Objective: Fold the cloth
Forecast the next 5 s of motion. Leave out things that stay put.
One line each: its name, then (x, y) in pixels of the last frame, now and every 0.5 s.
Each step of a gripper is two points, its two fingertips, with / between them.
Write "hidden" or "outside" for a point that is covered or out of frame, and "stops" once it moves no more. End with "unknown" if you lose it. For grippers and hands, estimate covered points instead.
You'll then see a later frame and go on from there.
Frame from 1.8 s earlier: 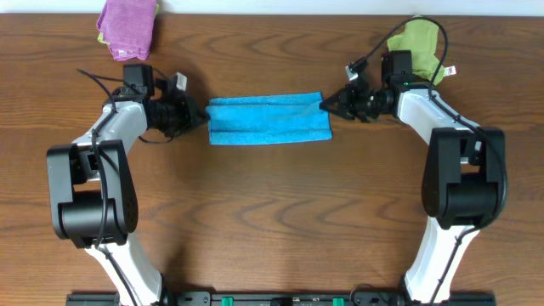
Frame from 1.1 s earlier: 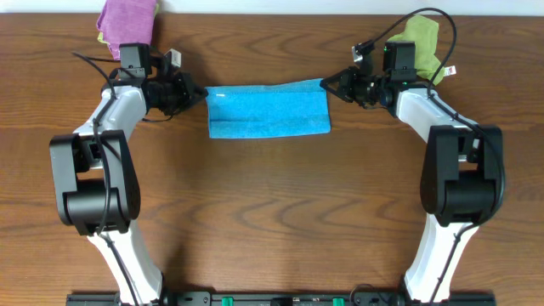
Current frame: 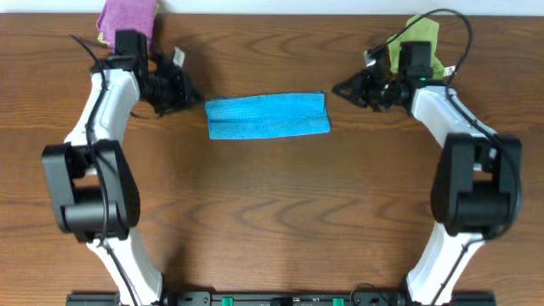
blue cloth: (268, 116) (268, 116) (268, 116) (270, 117) (270, 117) (270, 117) (278, 116) (286, 114) (284, 115) (281, 116) (278, 116)
robot's left gripper: (203, 99)/(203, 99) (214, 113)/(215, 113) (216, 117)/(216, 117) (218, 119)/(218, 119) (218, 119)/(218, 119) (218, 119)/(219, 119) (226, 122)/(226, 122) (260, 120)/(260, 120) (246, 58)/(246, 58) (203, 80)/(204, 79) (195, 87)/(196, 86)
robot's right gripper: (334, 89)/(334, 89) (330, 98)/(330, 98) (331, 98)/(334, 98) (324, 104)/(344, 113) (317, 105)/(332, 114) (310, 109)/(317, 114) (317, 101)/(317, 101) (293, 99)/(293, 99) (289, 108)/(289, 108) (277, 111)/(277, 111) (244, 122)/(261, 119)

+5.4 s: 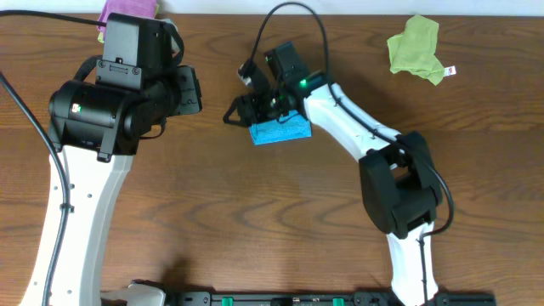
blue cloth: (277, 116) (277, 116) (277, 116) (276, 116) (273, 116) (271, 117) (270, 119) (258, 102) (237, 75) hidden hidden
robot's left gripper: (184, 87)/(186, 86) (186, 111)/(221, 104) (221, 123)/(250, 113) (228, 127)/(254, 113) (239, 129)/(264, 113) (234, 134)/(254, 115) (244, 127)/(258, 111) (262, 134)/(262, 134) (229, 70)/(229, 70) outside outside
robot's right gripper: (225, 120)/(239, 117) (288, 107)/(288, 107) (327, 98)/(327, 98) (316, 109)/(316, 109) (297, 116)/(297, 116) (296, 118)/(296, 118) (297, 122)/(297, 122) (296, 121)/(296, 121) (316, 113)/(316, 113) (321, 104)/(321, 104) (317, 103)/(317, 103)

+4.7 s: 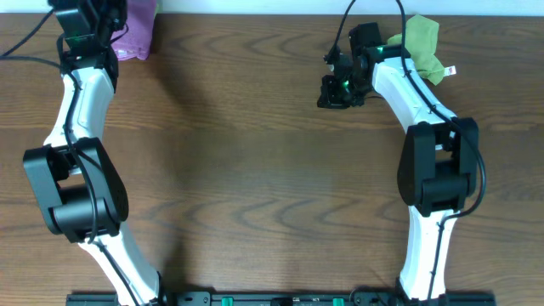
blue cloth: hidden (116, 11) (117, 14) (118, 20) (119, 26) (120, 29) stops
robot's left gripper: outside (110, 6)/(110, 5) (119, 23)/(121, 2) (123, 31)/(123, 3) (118, 33)/(122, 4) (120, 37)/(126, 8) (115, 48)/(132, 21) (115, 109)/(171, 104) (111, 231)/(162, 233) (108, 235)/(158, 238) (109, 247)/(159, 249)
robot's right gripper: (319, 104)/(319, 104) (317, 103)/(317, 103) (317, 105)/(317, 105) (315, 105)/(315, 105) (307, 107)/(307, 107) (303, 107)/(303, 107) (310, 102)/(310, 102) (371, 88)/(420, 78) (376, 228)/(424, 208) (376, 231)/(424, 211) (374, 239)/(420, 220)

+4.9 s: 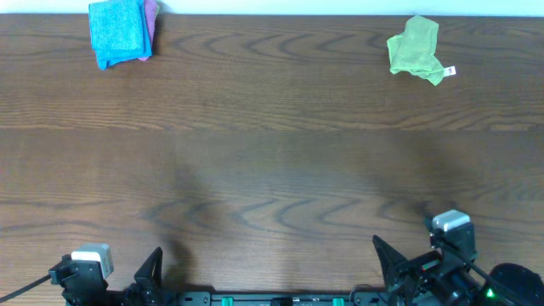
robot's left gripper: (109, 247)/(159, 249) (82, 227)/(136, 216) (108, 194)/(157, 188) (122, 196)/(167, 193) (132, 201)/(175, 199) (135, 204)/(177, 202) stops
robot's right gripper: (374, 237)/(421, 217) (373, 242)/(419, 224) (373, 243)/(419, 224) (373, 242)/(419, 224) (373, 243)/(419, 224) (373, 243)/(419, 224) (379, 233)/(428, 214) (379, 222)/(427, 201) (364, 222)/(404, 202) stops

